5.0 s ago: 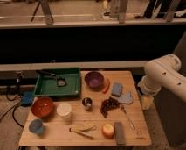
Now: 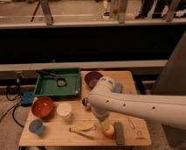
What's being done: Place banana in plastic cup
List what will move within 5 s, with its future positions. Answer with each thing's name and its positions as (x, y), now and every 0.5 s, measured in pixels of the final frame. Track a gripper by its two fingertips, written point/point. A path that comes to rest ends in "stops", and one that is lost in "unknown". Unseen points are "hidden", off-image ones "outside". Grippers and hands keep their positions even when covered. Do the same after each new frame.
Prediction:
robot's right gripper: (106, 130)/(93, 110) (99, 133)/(87, 113) (93, 135)/(81, 115) (88, 137)/(77, 116) (86, 137)/(75, 117) (87, 137)/(77, 116) (88, 137)/(78, 117) (87, 138)/(78, 118) (87, 138)/(78, 119) (87, 138)/(78, 120) (83, 134)/(79, 125)

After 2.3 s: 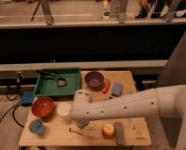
yellow banana: (83, 128) (82, 129) (82, 129) (81, 129) (81, 129) (80, 130) (78, 129) (76, 128) (73, 127) (70, 126) (67, 125)
robot's right gripper: (85, 137)/(74, 116) (88, 137)/(78, 117) (87, 138)/(78, 118) (87, 138)/(78, 119) (87, 138)/(78, 119) (85, 136)/(79, 123) (83, 130)/(82, 128) (81, 128)/(81, 126) (80, 127)/(79, 125) (78, 126)/(78, 124) (76, 125)/(76, 123)

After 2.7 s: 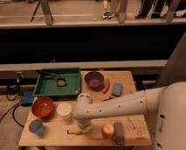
yellow banana: (80, 130) (77, 129) (74, 128) (71, 127) (68, 126) (66, 124) (63, 123) (60, 122) (57, 121) (54, 120) (51, 119)
robot's right gripper: (83, 134)/(79, 125) (82, 129)/(81, 127) (81, 128)/(80, 126) (80, 127)/(79, 125) (78, 126)/(77, 124) (77, 124)/(76, 123) (75, 123)/(74, 121) (71, 122)/(70, 121) (67, 122)/(66, 120) (62, 121)/(61, 119) (55, 120)/(54, 118)

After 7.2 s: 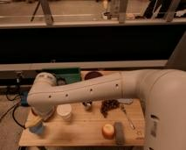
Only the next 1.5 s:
yellow banana: (37, 120) (37, 119) (36, 121) (30, 125)
robot's right gripper: (42, 120)/(40, 119) (41, 119)/(40, 118) (40, 120)/(39, 119) (35, 126)/(34, 125)

